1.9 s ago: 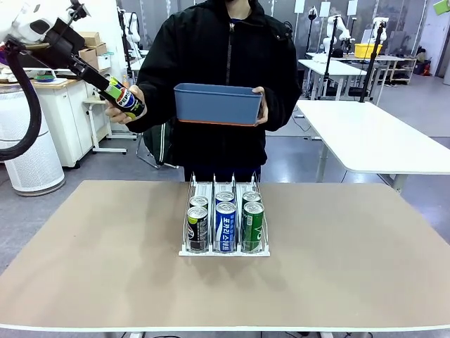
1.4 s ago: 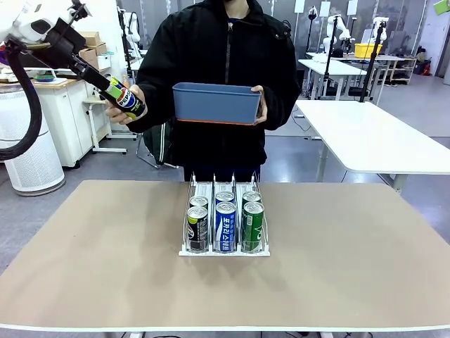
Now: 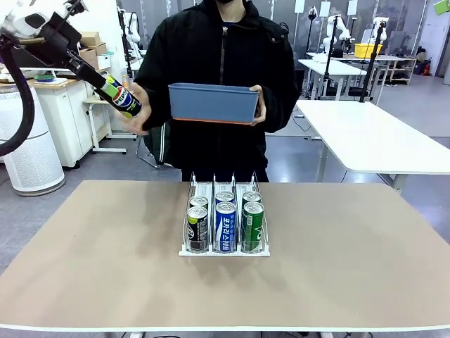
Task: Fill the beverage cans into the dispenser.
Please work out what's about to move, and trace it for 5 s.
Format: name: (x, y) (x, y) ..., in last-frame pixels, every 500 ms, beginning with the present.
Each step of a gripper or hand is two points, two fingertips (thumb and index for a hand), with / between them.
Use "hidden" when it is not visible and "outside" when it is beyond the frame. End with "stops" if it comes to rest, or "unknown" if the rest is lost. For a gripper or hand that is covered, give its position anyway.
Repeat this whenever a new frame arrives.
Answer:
black Pepsi can: (119, 96) (126, 118) (133, 141) (141, 163) (141, 163) (167, 185) (179, 225) (191, 233) (187, 231) (186, 233) (187, 235)
blue plastic bin: (213, 104) (215, 103) (216, 103) (218, 102) (218, 102) (220, 102) stops
human hand on the left: (133, 84)/(115, 113) (146, 85)/(136, 114) (159, 86)/(156, 115) (172, 87)/(176, 117) (172, 87)/(177, 118) (175, 88)/(179, 118) (176, 88)/(181, 118) outside outside outside outside
robot's left gripper: (115, 95)/(107, 87) (115, 96)/(106, 89) (132, 128)/(117, 124) (143, 156)/(129, 152) (143, 156)/(129, 152) (174, 180)/(154, 174) (190, 224)/(168, 212) (201, 233)/(181, 222) (200, 233)/(180, 223) (193, 232)/(171, 223) (198, 234)/(178, 227)

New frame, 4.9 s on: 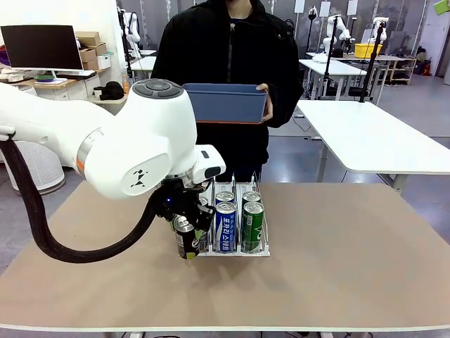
black Pepsi can: (186, 237) (189, 227) (196, 223) (196, 217) (198, 222) (199, 227) stops
black Pepsi can: (198, 229) (200, 226) (201, 218) (201, 214) (201, 211) (201, 212) (201, 214) stops
robot's left gripper: (197, 236)/(176, 228) (199, 224)/(179, 218) (205, 219)/(185, 214) (206, 211)/(186, 207) (206, 213)/(187, 209) (210, 223)/(191, 219) (211, 223)/(189, 218) (215, 215)/(185, 209) (216, 208)/(183, 203) stops

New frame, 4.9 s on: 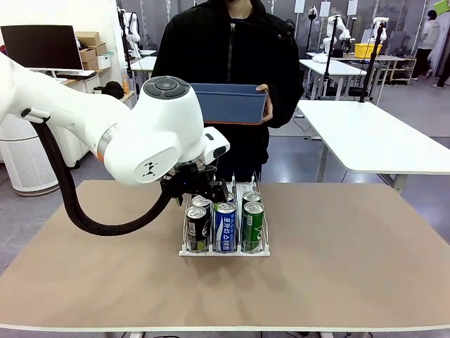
blue Pocari Sweat can: hidden hidden hidden hidden hidden hidden hidden hidden (213, 71) (179, 59) (146, 88)
human hand on the left: outside outside outside (178, 90)/(183, 121) (176, 89)/(182, 121) (191, 86)/(198, 109) (216, 85)/(225, 93) (217, 87)/(226, 94) (207, 67)/(214, 74) (180, 58)/(172, 63) (159, 84)/(132, 94)
robot's left gripper: (215, 208)/(182, 203) (215, 208)/(182, 203) (206, 204)/(174, 195) (137, 156)/(113, 141) (85, 78)/(69, 65) (79, 34)/(63, 23) (81, 31)/(63, 20) stops

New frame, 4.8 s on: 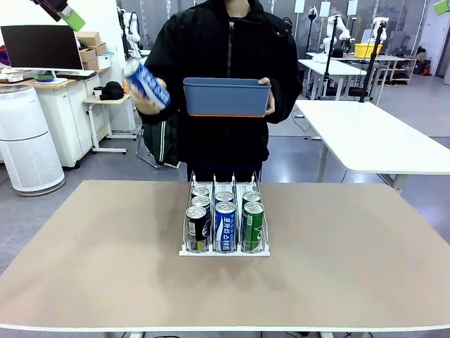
blue Pocari Sweat can: (147, 84) (145, 95) (150, 105) (148, 95) (148, 93) (148, 92) (146, 94) (143, 93) stops
blue plastic bin: (226, 97) (215, 99) (221, 108) (223, 103) (225, 99) stops
human hand on the left: (162, 81)/(133, 89) (156, 88)/(131, 101) (160, 97)/(134, 110) (159, 88)/(133, 100) (160, 85)/(134, 99) (159, 84)/(133, 97) (156, 86)/(131, 99) (155, 85)/(129, 98) stops
human hand on the right: (259, 82)/(266, 111) (248, 85)/(255, 114) (255, 92)/(262, 120) (257, 86)/(264, 116) stops
robot's left gripper: (80, 30)/(62, 19) (80, 30)/(62, 19) (80, 30)/(62, 19) (80, 30)/(62, 19) (87, 31)/(69, 22) (112, 46)/(93, 38) (130, 67)/(111, 57) (136, 75)/(117, 68) (139, 83)/(120, 77) (141, 89)/(123, 83) (144, 89)/(125, 82)

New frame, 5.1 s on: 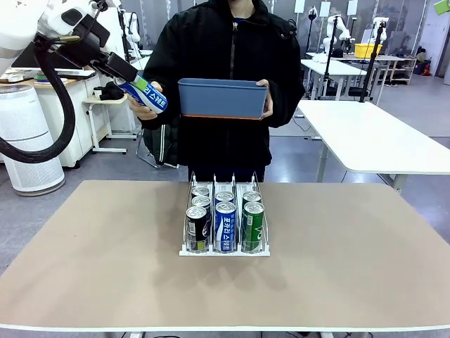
blue Pocari Sweat can: (141, 91) (141, 92) (140, 92) (140, 92) (140, 92) (140, 93) (141, 93) (141, 94) (141, 94) (140, 98) (143, 116)
human hand on the left: (154, 82)/(129, 97) (153, 82)/(128, 97) (153, 83)/(128, 98) (153, 83)/(127, 98) (153, 83)/(127, 99) (153, 83)/(127, 99) (157, 74)/(117, 102) (162, 72)/(133, 107) (166, 80)/(170, 112) (174, 83)/(180, 114) (176, 85)/(182, 116)
robot's left gripper: (144, 89)/(126, 82) (145, 90)/(127, 83) (144, 91)/(132, 87) (139, 91)/(136, 90) (138, 92)/(134, 90) (142, 92)/(130, 88) (142, 93)/(130, 89) (142, 94)/(130, 89) (142, 94)/(130, 89) (141, 96)/(129, 92) (148, 110)/(131, 108)

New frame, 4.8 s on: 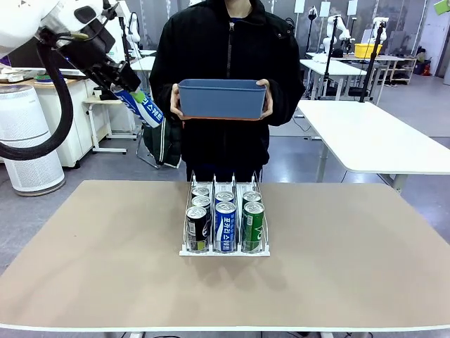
blue Pocari Sweat can: (139, 104) (150, 133) (161, 148) (179, 167) (218, 197) (232, 215) (231, 221) (229, 225) (226, 225) (224, 218) (221, 217)
blue Pocari Sweat can: (225, 227) (225, 227) (225, 227) (225, 227) (225, 227) (225, 227) (225, 227) (225, 227) (225, 224) (225, 217) (226, 211)
robot's left gripper: (142, 102)/(128, 100) (159, 132)/(140, 129) (172, 151)/(155, 146) (184, 165)/(168, 158) (228, 196)/(212, 187) (239, 216)/(225, 206) (236, 222)/(224, 211) (235, 227)/(223, 215) (233, 228)/(221, 218) (230, 218)/(218, 207) (226, 217)/(213, 207)

